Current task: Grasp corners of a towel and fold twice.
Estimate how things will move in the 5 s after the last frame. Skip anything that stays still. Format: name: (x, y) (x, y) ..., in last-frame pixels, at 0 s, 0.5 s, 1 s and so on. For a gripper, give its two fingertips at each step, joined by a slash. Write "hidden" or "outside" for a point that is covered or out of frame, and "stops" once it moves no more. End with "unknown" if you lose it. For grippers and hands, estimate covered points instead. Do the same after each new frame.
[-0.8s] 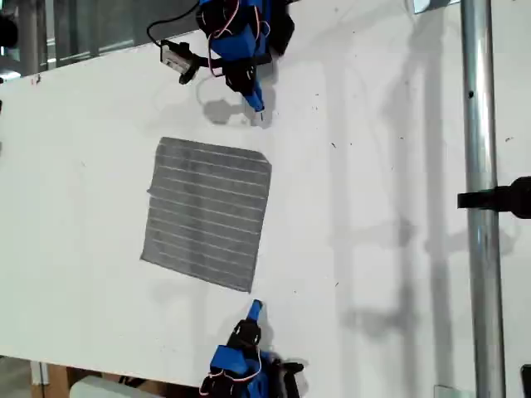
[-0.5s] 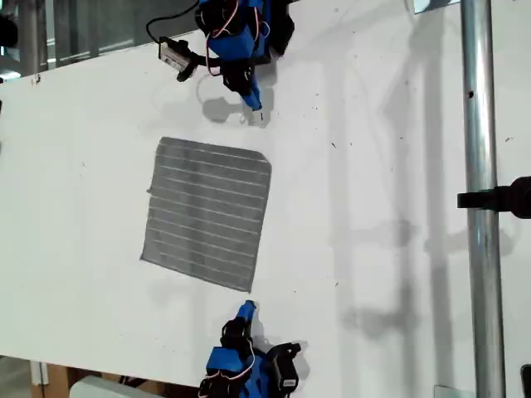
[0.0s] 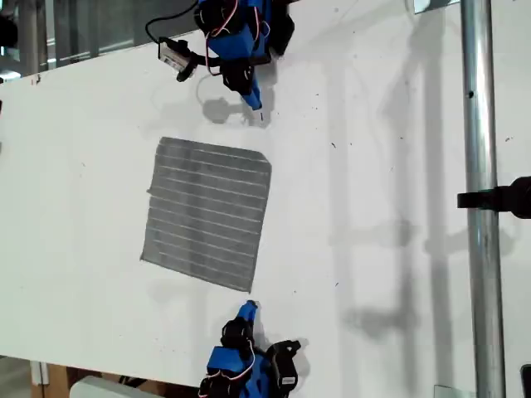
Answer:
gray striped towel: (207, 212) (207, 212) (207, 212) (207, 212) (205, 211) (205, 211) (204, 211) (204, 211) (205, 211) (223, 214) (230, 214)
robot's left gripper: (254, 305)/(253, 303) (254, 305)/(253, 304) (254, 305)/(253, 304) (254, 304)/(253, 301) (256, 306)/(255, 303) (251, 312)/(250, 308) (238, 287)/(245, 264) (231, 282)/(240, 261) (237, 283)/(238, 280) (244, 280)/(244, 280) (236, 280)/(237, 280)
robot's right gripper: (255, 105)/(255, 105) (248, 142)/(248, 141) (255, 160)/(244, 135) (255, 151)/(246, 131) (252, 155)/(250, 152) (254, 157)/(253, 157) (255, 160)/(255, 160) (257, 161)/(257, 161) (258, 160)/(258, 160) (264, 160)/(264, 160) (257, 156)/(257, 156)

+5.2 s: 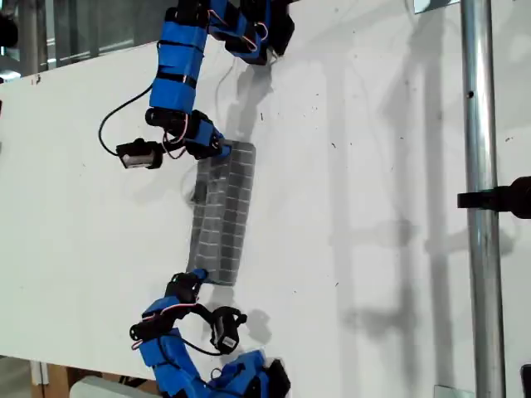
gray striped towel: (222, 212) (198, 206) (204, 208) (209, 207) (210, 206) (210, 206) (215, 193) (221, 179) (226, 175) (223, 178) (223, 178)
robot's left gripper: (205, 274)/(205, 274) (169, 265)/(169, 265) (197, 270)/(197, 269) (196, 282)/(199, 264) (202, 298)/(204, 282) (226, 300)/(230, 289) (235, 306)/(237, 300) (244, 303)/(246, 299) (247, 302)/(249, 298) (251, 302)/(253, 298) (257, 296)/(259, 292)
robot's right gripper: (225, 148)/(225, 148) (178, 146)/(178, 146) (215, 152)/(215, 152) (218, 142)/(213, 123) (222, 110)/(224, 77) (218, 132)/(224, 104) (210, 167)/(211, 163) (225, 99)/(225, 98) (199, 167)/(199, 167) (197, 181)/(202, 162) (191, 134)/(192, 132)

